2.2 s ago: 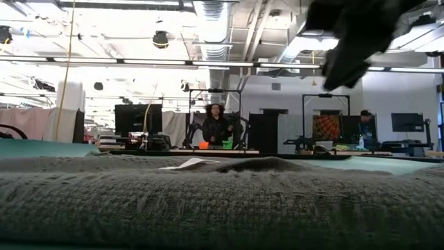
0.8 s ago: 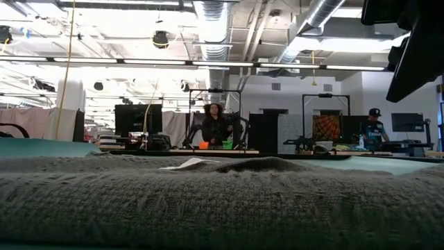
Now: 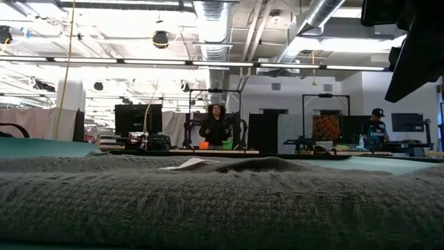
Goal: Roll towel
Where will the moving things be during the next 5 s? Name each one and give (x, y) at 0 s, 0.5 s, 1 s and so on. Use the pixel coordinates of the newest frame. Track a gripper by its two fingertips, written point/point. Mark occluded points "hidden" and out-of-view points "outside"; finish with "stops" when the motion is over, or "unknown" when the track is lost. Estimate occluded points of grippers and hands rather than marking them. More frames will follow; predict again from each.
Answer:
right gripper: (390, 101)/(389, 69) (390, 101)/(389, 69) (391, 101)/(391, 69) (392, 101)/(391, 70) (392, 101)/(392, 70) (387, 107)/(387, 82) (382, 152)/(376, 146) (378, 172)/(372, 168) (374, 175)/(369, 171) (382, 168)/(376, 164) (392, 160)/(385, 156)

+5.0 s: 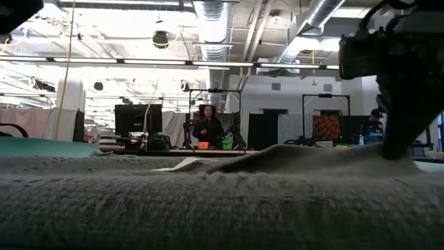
grey woven towel: (223, 197) (229, 179) (201, 144) (203, 141) (206, 145) (207, 148) (210, 152) (211, 153) (208, 158) (206, 161) (210, 167)
left gripper: outside (17, 46)/(10, 46) (106, 23)/(100, 23) (114, 41)/(109, 40) (120, 58)/(115, 58) (124, 69)/(119, 69) (125, 89)/(119, 89) (126, 96)/(120, 96) (128, 98)/(123, 98) (131, 108)/(126, 108) (128, 127)/(120, 126)
right gripper: (392, 160)/(385, 156) (338, 93)/(331, 88) (308, 83)/(303, 80) (302, 85)/(299, 83) (304, 88)/(300, 86) (305, 97)/(300, 95) (300, 99)/(296, 97) (300, 100)/(296, 98) (299, 122)/(295, 121) (298, 124)/(293, 123) (298, 123)/(291, 124)

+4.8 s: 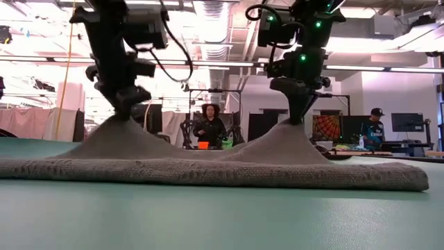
grey woven towel: (210, 165) (211, 169) (211, 169) (211, 169) (211, 169) (211, 169) (211, 169) (211, 169) (210, 169) (206, 169) (198, 168)
left gripper: (128, 121)/(121, 120) (128, 138)/(118, 135) (169, 124)/(162, 122) (211, 110)/(206, 108) (213, 125)/(208, 123) (214, 141)/(209, 139) (213, 154)/(208, 151) (209, 159)/(205, 156) (209, 160)/(205, 158) (208, 159)/(204, 158) (203, 159)/(200, 157)
right gripper: (296, 124)/(291, 124) (300, 122)/(291, 126) (308, 106)/(301, 108) (315, 90)/(311, 90) (322, 81)/(318, 81) (329, 73)/(325, 72) (333, 68)/(329, 67) stops

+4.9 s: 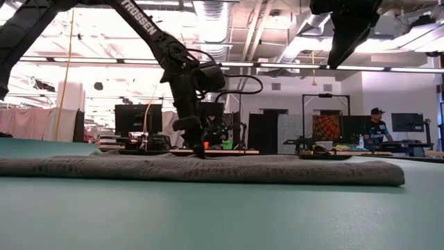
grey woven towel: (200, 168) (193, 166) (193, 166) (193, 166) (193, 166) (193, 166) (193, 166) (194, 166) (201, 167) (209, 168) (219, 169)
left gripper: (204, 159)/(201, 158) (200, 158)/(196, 156) (203, 137)/(189, 139) (177, 106)/(149, 117) (150, 74)/(108, 95) (126, 59)/(70, 84) (109, 109)/(46, 120) (94, 150)/(29, 152) (75, 146)/(13, 147) (58, 140)/(0, 142) (47, 138)/(0, 141)
right gripper: (334, 68)/(330, 67) (321, 64)/(314, 56) (304, 63)/(299, 53) (282, 71)/(308, 63) (260, 79)/(317, 73) (244, 95)/(326, 89) (253, 139)/(337, 131) (272, 169)/(356, 157) (294, 169)/(379, 160) (315, 170)/(402, 160) (330, 168)/(418, 149)

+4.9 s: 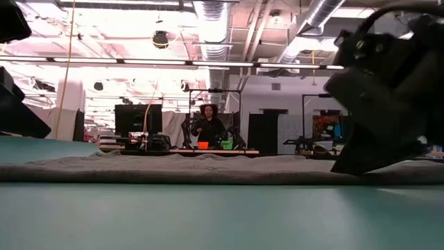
left gripper: (49, 133)/(0, 136) (37, 159)/(0, 160) (21, 175)/(0, 172) (12, 176)/(0, 174) (10, 176)/(0, 174) (10, 177)/(0, 174) (15, 163)/(0, 162) (60, 103)/(20, 116) (175, 77)/(117, 106) (214, 59)/(147, 110) (233, 44)/(159, 118)
right gripper: (332, 172)/(420, 154) (323, 156)/(409, 131) outside outside (413, 131)/(435, 134) (414, 153)/(429, 162) (430, 176)/(443, 181) (425, 162)/(438, 166) (397, 94)/(407, 95) (415, 108)/(420, 108) (443, 143)/(443, 142)

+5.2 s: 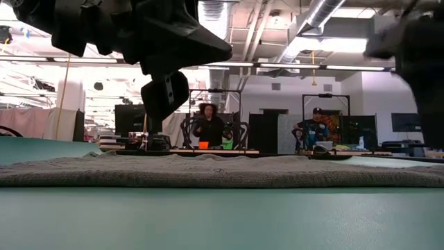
left gripper: (232, 53)/(157, 122) (224, 85)/(153, 132) (205, 119)/(151, 134) (195, 157)/(143, 152) (190, 178)/(140, 162) (191, 175)/(143, 160) (202, 138)/(159, 138) (214, 142)/(176, 138) (219, 152)/(186, 145) (224, 172)/(196, 161) (235, 181)/(208, 171)
right gripper: (430, 149)/(441, 149) (410, 165)/(418, 165) (412, 167)/(420, 168) (416, 171)/(426, 174) (426, 173)/(436, 176) (429, 161)/(441, 166) (418, 147)/(431, 150) (417, 147)/(430, 149) (417, 146)/(430, 148) (415, 144)/(428, 147) (413, 142)/(427, 144)

